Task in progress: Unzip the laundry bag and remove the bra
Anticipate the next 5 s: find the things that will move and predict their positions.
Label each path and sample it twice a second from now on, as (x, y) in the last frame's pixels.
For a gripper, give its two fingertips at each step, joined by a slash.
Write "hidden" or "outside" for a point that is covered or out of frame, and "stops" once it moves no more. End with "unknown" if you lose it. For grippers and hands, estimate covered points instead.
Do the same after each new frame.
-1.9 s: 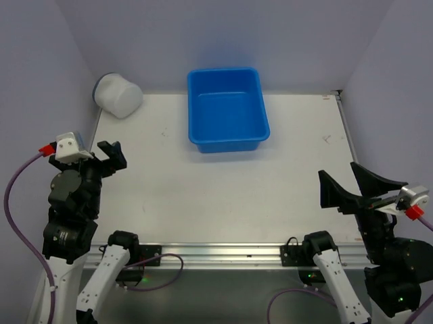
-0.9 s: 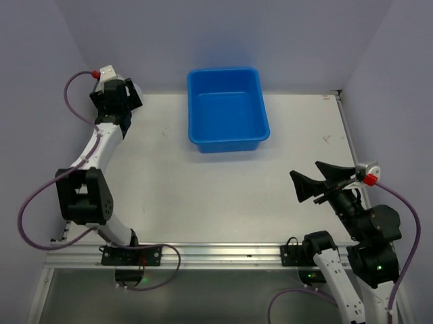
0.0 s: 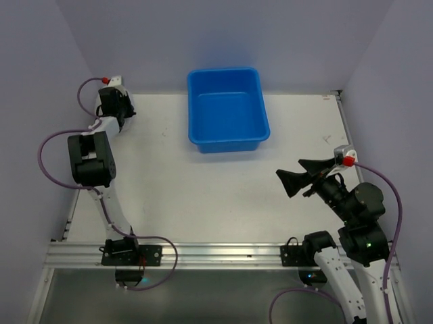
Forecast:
white mesh laundry bag: (115, 108) (161, 160) (182, 192) (204, 196) (205, 198) (205, 199) (200, 204) (210, 212) (211, 213) (210, 211) (204, 198)
robot's left gripper: (133, 107)/(133, 107) (176, 159)/(176, 159) (204, 205)/(214, 209) (222, 204)/(247, 214) (188, 183)/(212, 183) (179, 163)/(202, 163) (181, 176)/(197, 177) (179, 192)/(197, 190) (183, 192)/(202, 190) (190, 199)/(202, 197) (189, 193)/(189, 193)
robot's right gripper: (278, 169)/(298, 159) (276, 166)/(296, 159) (276, 169)/(295, 163) (282, 168)/(302, 164) (262, 166)/(280, 164) (223, 191)/(241, 190) (211, 199)/(229, 199) (203, 172)/(222, 171) (226, 192)/(245, 193) (219, 203)/(231, 207) (214, 182)/(216, 182)

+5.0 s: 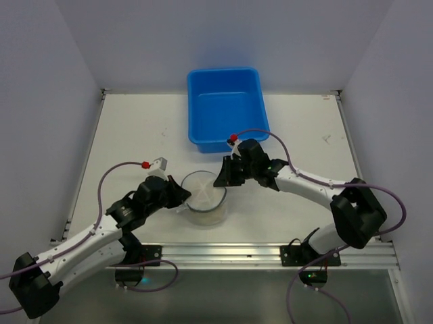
white mesh laundry bag: (204, 198) (206, 195) (207, 193) (205, 190) (205, 190) (205, 190) (204, 189) (204, 188) (204, 188) (203, 189) (208, 193)
robot's left gripper: (189, 194)/(190, 193) (195, 188)/(196, 188) (198, 184)/(199, 183) (197, 181)/(197, 181) (196, 181)/(196, 181) (196, 182)/(196, 182) (196, 180)/(197, 180) (196, 179)/(196, 179) (196, 179)/(196, 179) (195, 179)/(195, 179) (191, 182)/(191, 182)
robot's right gripper: (214, 184)/(216, 184) (215, 180)/(228, 175) (198, 202)/(205, 198) (192, 204)/(198, 201) (191, 197)/(196, 194) (192, 194)/(195, 192) (196, 200)/(199, 198) (194, 200)/(198, 199) (192, 197)/(196, 195) (199, 194)/(199, 194) (235, 193)/(236, 193)

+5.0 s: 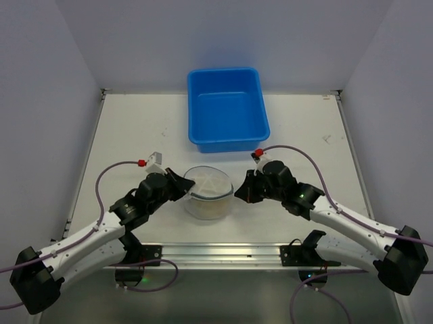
white mesh laundry bag: (208, 193) (208, 184) (211, 187) (209, 187) (214, 185) (213, 185) (208, 192) (209, 189) (211, 183) (205, 178) (206, 192)
robot's left gripper: (191, 181)/(192, 181) (184, 170)/(205, 164) (180, 184)/(195, 178) (194, 177)/(194, 177) (193, 176)/(193, 176) (185, 166)/(204, 160) (183, 188)/(195, 182) (191, 180)/(191, 180) (195, 172)/(197, 172) (177, 175)/(195, 168) (189, 179)/(189, 179)
robot's right gripper: (236, 194)/(236, 193) (206, 202)/(206, 202) (191, 196)/(191, 196) (200, 197)/(201, 197) (240, 195)/(240, 195) (201, 206)/(201, 206) (191, 199)/(191, 199) (208, 198)/(208, 198) (238, 194)/(239, 194) (207, 200)/(207, 200) (207, 201)/(207, 201)

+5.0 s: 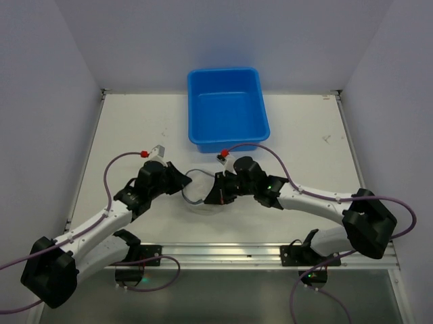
white mesh laundry bag: (206, 192) (203, 190) (201, 189) (201, 189) (199, 189) (203, 189) (202, 200) (200, 211) (202, 220) (204, 226) (213, 221)
robot's left gripper: (189, 180)/(190, 179) (189, 178)/(190, 178) (182, 173)/(198, 171) (181, 173)/(196, 172) (180, 174)/(196, 173) (174, 157)/(192, 151) (170, 165)/(189, 160) (177, 177)/(194, 177) (178, 180)/(193, 181) (183, 185)/(187, 185) (190, 190)/(190, 190)
robot's right gripper: (205, 201)/(205, 201) (232, 194)/(232, 194) (219, 183)/(234, 177) (209, 174)/(226, 168) (212, 178)/(212, 177) (229, 166)/(229, 166) (221, 203)/(221, 203) (221, 244)/(219, 237) (223, 252)/(215, 229) (199, 230)/(205, 212) (208, 191)/(225, 184)

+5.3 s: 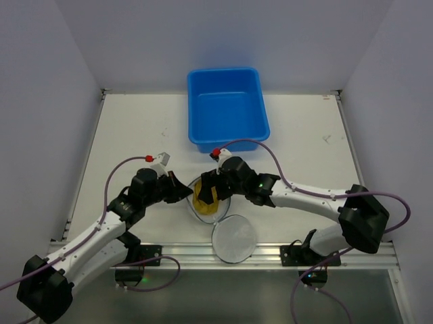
white mesh laundry bag: (221, 217) (221, 217) (220, 217) (220, 217) (221, 218) (221, 218) (220, 218) (218, 218) (216, 213) stops
yellow bra: (206, 196) (207, 196) (207, 196) (208, 173) (215, 123) (226, 77) (221, 111) stops
white bra: (208, 199) (208, 199) (208, 199) (208, 198) (208, 198) (208, 198) (208, 198) (206, 197) (203, 195) stops
robot's left gripper: (192, 190)/(192, 190) (191, 189)/(191, 189) (190, 190)/(190, 190) (190, 189)/(190, 189) (190, 190)/(190, 190) (191, 188)/(191, 188) (191, 189)/(191, 189) (187, 187)/(187, 187) (183, 186)/(183, 186) (181, 187)/(181, 187) (182, 190)/(182, 190)
robot's right gripper: (199, 196)/(215, 188) (191, 195)/(205, 189) (201, 196)/(201, 196) (198, 193)/(199, 193) (218, 115)/(218, 114) (222, 70)/(222, 70) (216, 106)/(231, 99) (190, 163)/(203, 149) (191, 196)/(205, 186) (184, 196)/(201, 186) (190, 194)/(190, 194)

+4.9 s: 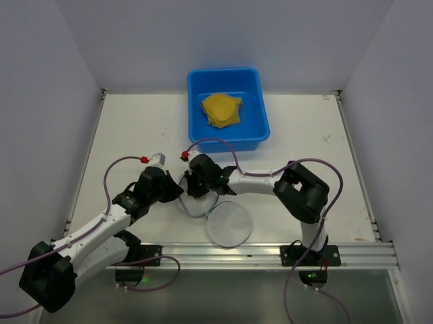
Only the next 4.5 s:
white mesh laundry bag: (215, 209) (211, 220) (207, 219) (203, 217) (201, 214) (209, 220) (214, 219) stops
white bra: (200, 195) (200, 200) (200, 203) (200, 197) (201, 190) (212, 195) (209, 137) (208, 114) (222, 115) (228, 120)
robot's left gripper: (182, 190)/(182, 190) (181, 188)/(181, 188) (189, 188)/(189, 188) (197, 188)/(197, 188) (198, 178)/(198, 178) (197, 188)/(197, 188) (194, 192)/(194, 192) (192, 195)/(192, 195) stops
robot's right gripper: (189, 193)/(189, 193) (198, 196)/(198, 196) (190, 199)/(190, 199) (191, 181)/(191, 181) (195, 195)/(195, 195) (195, 174)/(195, 173) (208, 113)/(208, 112) (207, 93)/(207, 92) (230, 101)/(231, 101) (222, 103)/(237, 103)

